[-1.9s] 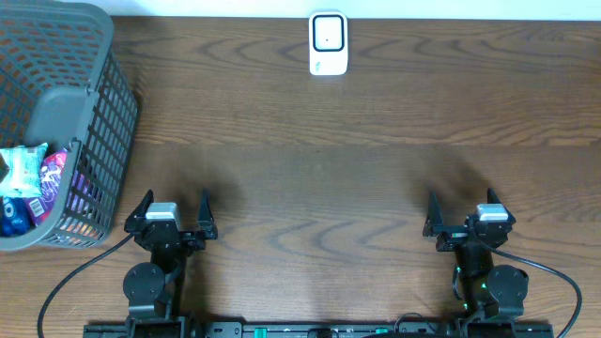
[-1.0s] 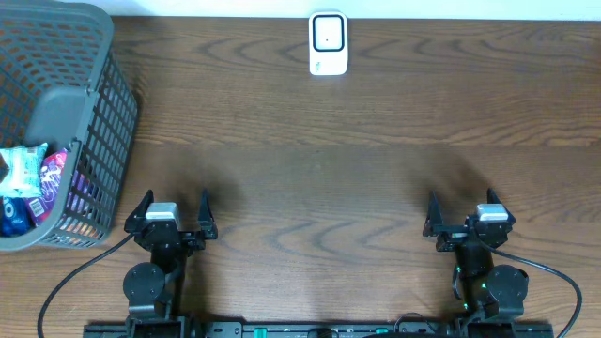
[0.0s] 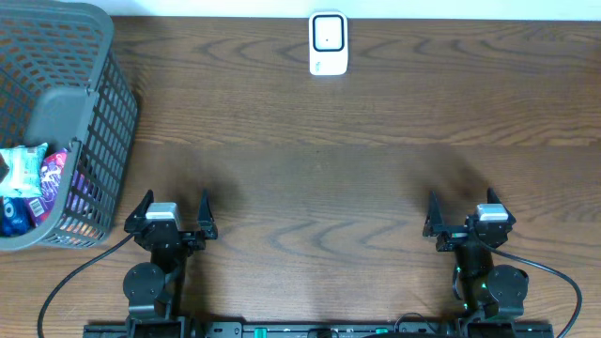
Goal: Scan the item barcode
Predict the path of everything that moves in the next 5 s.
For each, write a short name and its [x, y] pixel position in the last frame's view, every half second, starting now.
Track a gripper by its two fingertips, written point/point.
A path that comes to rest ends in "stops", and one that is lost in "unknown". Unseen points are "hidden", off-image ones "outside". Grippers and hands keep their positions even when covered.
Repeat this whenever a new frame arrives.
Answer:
purple packet: [58, 186] [58, 186] [58, 186] hidden [58, 186] [60, 186] [62, 186] [64, 186] [40, 138] [17, 90] [11, 64]
teal wipes packet: [19, 171] [19, 171] [19, 171] [19, 171] [19, 171] hidden hidden hidden hidden [58, 129] [73, 131]
robot's left gripper: [152, 193]/[202, 191] [152, 193]/[202, 191] [165, 173]/[220, 189] [148, 109]/[210, 129] [35, 27]/[100, 15] outside/[26, 92] [34, 181]/[75, 152] [52, 199]/[87, 179] [64, 189]/[69, 187] [48, 136]/[50, 134] outside

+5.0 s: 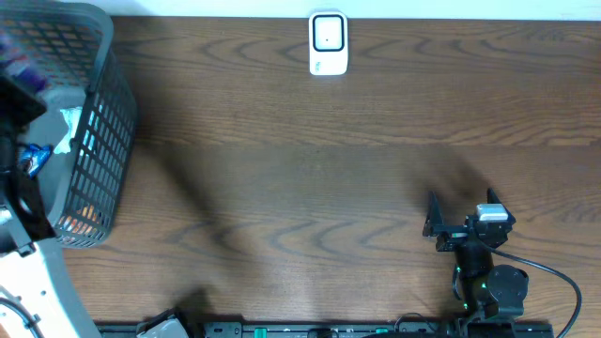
purple packet: [11, 64] [244, 65] [346, 126] [359, 140] stops
teal wipes packet: [73, 131] [73, 131] [73, 131] [73, 131] [73, 131] [73, 131] [73, 131] [73, 131] [41, 83] [112, 41] [239, 76]
robot's left gripper: outside [257, 57]/[260, 57] [335, 121]/[346, 121] [291, 68]/[320, 69] outside/[31, 37] outside/[10, 87] [46, 120]/[76, 115] [66, 134]/[92, 133] [57, 113]/[61, 112] [6, 6]/[13, 4] [254, 93]/[258, 93]

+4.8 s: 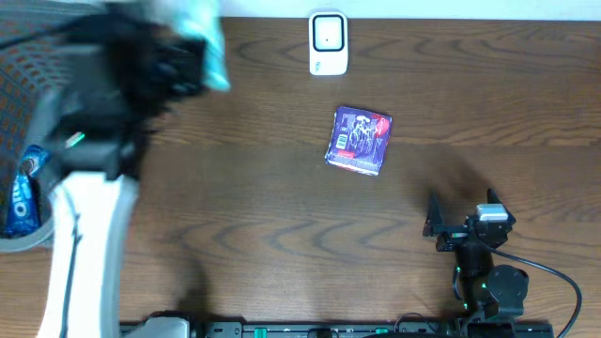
purple packet: [359, 140] [359, 140] [387, 139] [394, 139] stops
teal wipes packet: [202, 39] [295, 130] [359, 141] [330, 138] [300, 137] [300, 137] [300, 138] [300, 138] [290, 137] [274, 136] [272, 134]
robot's left gripper: [199, 48]/[205, 47] [298, 132]/[302, 132] [358, 136]/[362, 136] [316, 129]/[321, 129] [275, 131]/[310, 131] [288, 122]/[292, 122] [292, 143]/[294, 143] [264, 100]/[281, 101] [282, 137]/[304, 137] [243, 108]/[275, 109] [218, 130]/[245, 126]

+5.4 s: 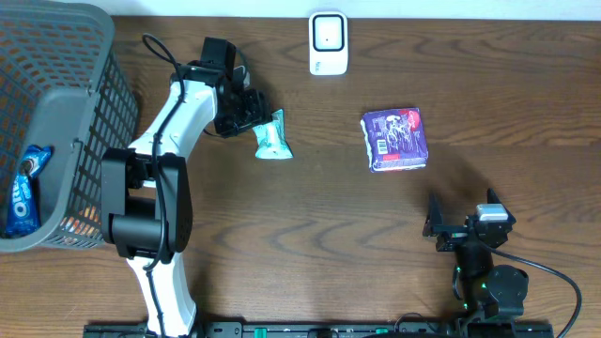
teal wipes packet: [272, 134] [273, 135] [254, 132] [228, 129] [227, 131] [231, 135] [251, 151] [259, 157] [260, 157] [268, 160] [289, 169]
robot's left gripper: [246, 127]/[270, 119] [252, 140]/[276, 133] [265, 136]/[267, 135] [233, 97]/[234, 97] [215, 108]/[217, 108] [218, 129]/[220, 129] [266, 137]/[268, 137] [205, 139]/[209, 138] [225, 153]/[228, 152] [244, 154]/[248, 153] [306, 142]/[310, 141]

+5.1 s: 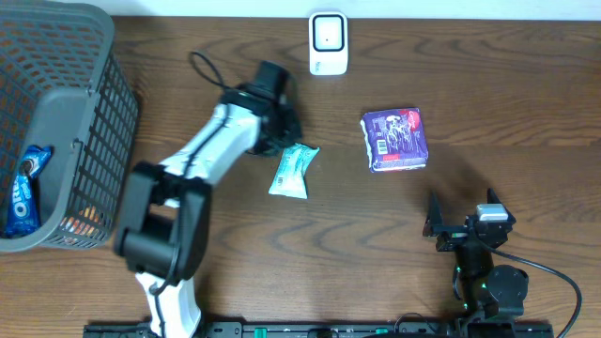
teal wipes packet: [293, 171] [293, 171] [295, 170] [306, 150] [330, 144] [349, 148] stops
robot's left gripper: [292, 141]/[296, 140] [266, 162]/[293, 157] [279, 172]/[304, 173] [299, 154]/[307, 154] [332, 140]/[340, 139] [323, 137]/[347, 135] [343, 139]/[344, 139] [336, 136]/[337, 136] [345, 129]/[346, 129] [345, 138]/[347, 138] [249, 39]/[273, 37]

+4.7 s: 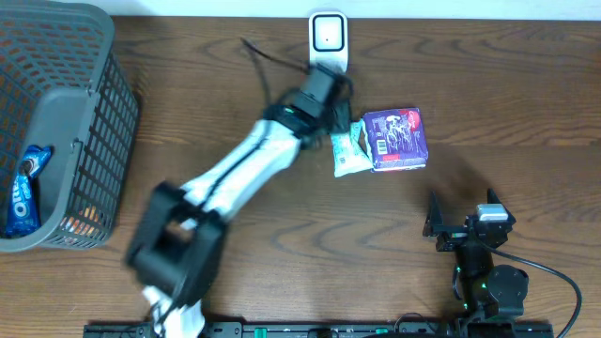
small orange packet: [81, 222] hidden [81, 222] [81, 222] [81, 221] [78, 208] [77, 173] [161, 163] [245, 154] [298, 148] [302, 148]
robot's left gripper: [336, 110]/[338, 110] [126, 26]/[157, 15] outside/[12, 101] [45, 200]/[62, 162] [78, 222]/[91, 187] [84, 215]/[85, 213] [22, 128]/[23, 126] [144, 59]/[145, 58] [258, 106]/[260, 106] [265, 148]/[267, 148] [294, 128]/[296, 128]

